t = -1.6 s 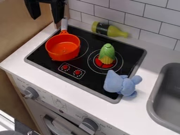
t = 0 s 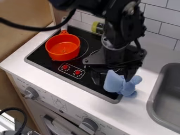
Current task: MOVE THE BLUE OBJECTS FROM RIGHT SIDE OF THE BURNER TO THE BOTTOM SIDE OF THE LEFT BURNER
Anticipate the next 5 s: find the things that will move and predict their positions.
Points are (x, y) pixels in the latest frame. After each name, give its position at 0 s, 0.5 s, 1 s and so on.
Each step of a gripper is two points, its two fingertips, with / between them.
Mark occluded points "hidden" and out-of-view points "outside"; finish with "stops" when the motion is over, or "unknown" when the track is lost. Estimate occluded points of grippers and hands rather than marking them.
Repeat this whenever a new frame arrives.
blue plush elephant: (122, 84) (122, 84) (122, 84) (122, 83) (122, 82) (121, 84) (119, 83) (117, 77) (97, 63) (63, 52) (46, 48)
black robot gripper: (97, 84)/(128, 81) (107, 87)/(135, 84) (110, 86)/(136, 83) (113, 82)/(134, 79) (115, 80)/(129, 77) (117, 77)/(122, 75) (117, 73)/(122, 72) (116, 65)/(122, 64) (96, 49)/(102, 49) (63, 38)/(69, 39) (46, 35)/(51, 36)

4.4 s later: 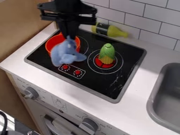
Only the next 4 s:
blue plush elephant: (66, 53) (49, 49) (35, 47) (33, 52) (32, 58) (32, 65) (32, 67) stops
black robot gripper: (67, 39)/(72, 39) (50, 36)/(55, 37) (35, 35)/(40, 36) (32, 40)/(37, 42) (32, 47)/(36, 48) (37, 48)/(48, 50) (40, 45)/(59, 48) (46, 42)/(70, 44) (64, 38)/(92, 39)

